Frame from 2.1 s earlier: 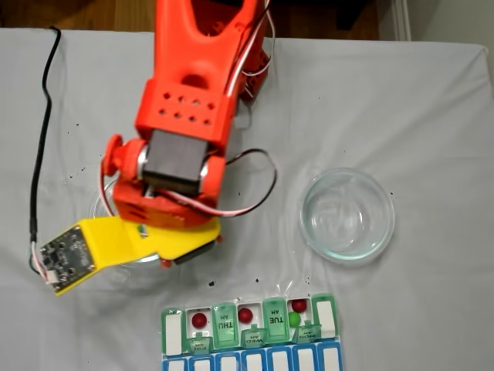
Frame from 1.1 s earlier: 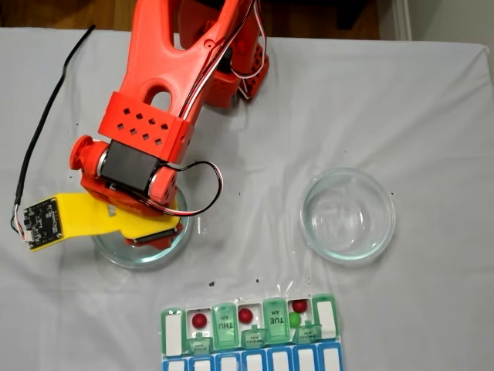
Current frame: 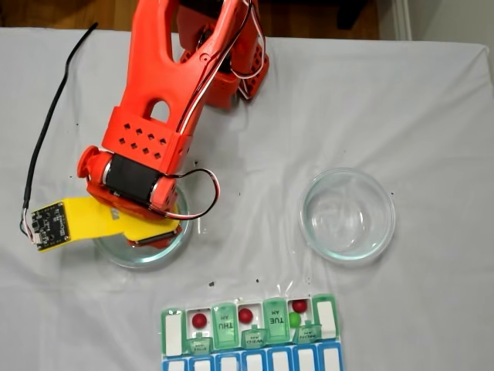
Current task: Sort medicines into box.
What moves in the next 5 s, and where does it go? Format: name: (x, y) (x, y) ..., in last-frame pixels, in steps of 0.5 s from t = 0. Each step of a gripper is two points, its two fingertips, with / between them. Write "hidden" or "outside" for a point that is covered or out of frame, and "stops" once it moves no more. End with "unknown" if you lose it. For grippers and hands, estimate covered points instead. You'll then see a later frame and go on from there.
green round pill: hidden hidden hidden hidden hidden hidden hidden hidden (245, 308) (250, 336) (248, 315)
green WED pillbox lid: (254, 338) (254, 338) (254, 338) (254, 338) (254, 338) (254, 338) (254, 338) (254, 338) (254, 338) (255, 348) (254, 339)
gripper: (160, 219)/(165, 241) (166, 216)/(171, 236) (165, 221)/(169, 240) (166, 221)/(170, 239) (168, 222)/(170, 232) (170, 219)/(172, 227) (138, 239)/(138, 248) (195, 288)/(198, 297) (247, 309)/(252, 317) (249, 327)/(254, 334) (249, 318)/(254, 326)

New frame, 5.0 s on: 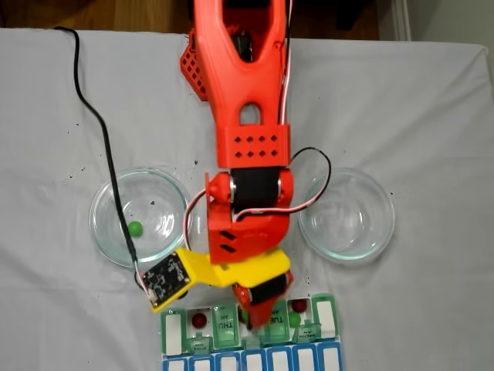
green round pill: (248, 315) (245, 316) (247, 318) (254, 328) stops
gripper: (249, 318)/(254, 326) (241, 307)/(245, 315) (246, 315)/(250, 322) (246, 313)/(258, 335) (228, 287)/(229, 290) (197, 244)/(197, 244) (142, 223)/(150, 239) (126, 216)/(139, 236) (116, 220)/(133, 242) (128, 214)/(145, 236) (126, 221)/(142, 244)

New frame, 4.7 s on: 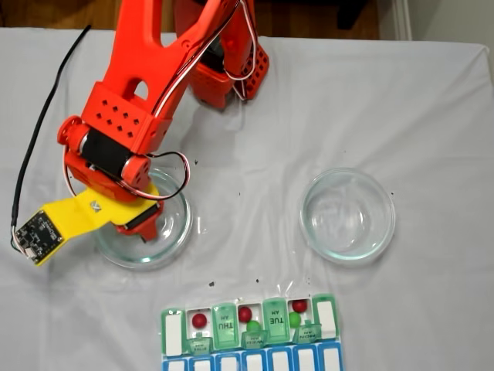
gripper: (129, 215)/(146, 236) (124, 224)/(140, 248) (130, 226)/(144, 244) (129, 227)/(136, 238) (129, 230)/(135, 238) (138, 222)/(143, 229) (155, 239)/(160, 247) (193, 308)/(197, 318) (203, 334)/(206, 344) (202, 335)/(207, 350) (201, 326)/(205, 341)

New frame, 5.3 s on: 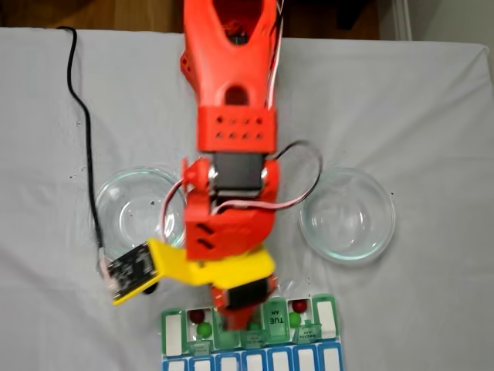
green MON pillbox lid: (308, 333) hidden hidden (306, 329) (302, 320) stops
green WED pillbox lid: (254, 339) (254, 339) (254, 339) (254, 339) (254, 339) (254, 339) (254, 339) (254, 339) (253, 336) (252, 330) (251, 324)
gripper: (226, 328)/(226, 328) (308, 345)/(308, 345) (307, 345)/(307, 345) (307, 317)/(307, 317) (297, 301)/(297, 301) (292, 281)/(292, 281) (286, 265)/(286, 265) (283, 296)/(283, 296) (258, 343)/(258, 343) (254, 339)/(254, 339) (247, 311)/(247, 311)

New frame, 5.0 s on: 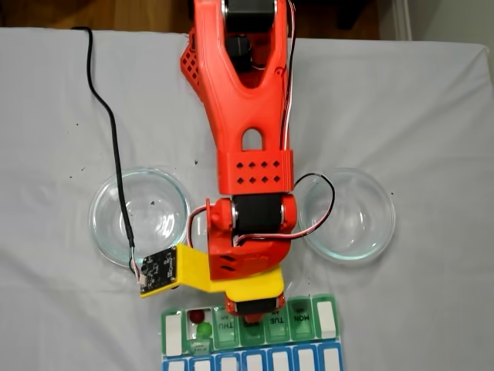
green FRI pillbox lid: (201, 347) (201, 347) (201, 347) (201, 347) hidden hidden (200, 335) (200, 332) stops
gripper: (247, 311)/(247, 311) (250, 296)/(250, 296) (249, 320)/(249, 320) (209, 365)/(209, 365) (197, 369)/(197, 369) (201, 342)/(201, 342) (198, 335)/(198, 335) (206, 313)/(206, 313) (209, 306)/(209, 306) (210, 294)/(210, 294) (205, 300)/(205, 300)

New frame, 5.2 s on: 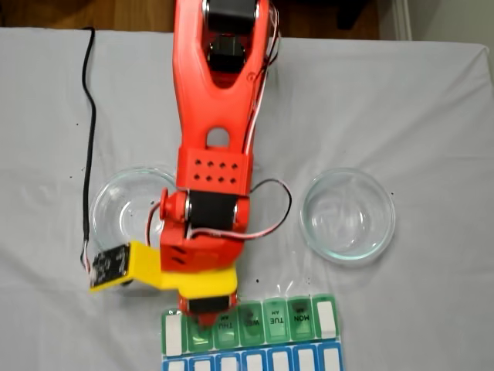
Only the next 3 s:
gripper: (204, 307)/(204, 307) (222, 239)/(222, 239) (236, 180)/(236, 180) (235, 161)/(235, 161) stops

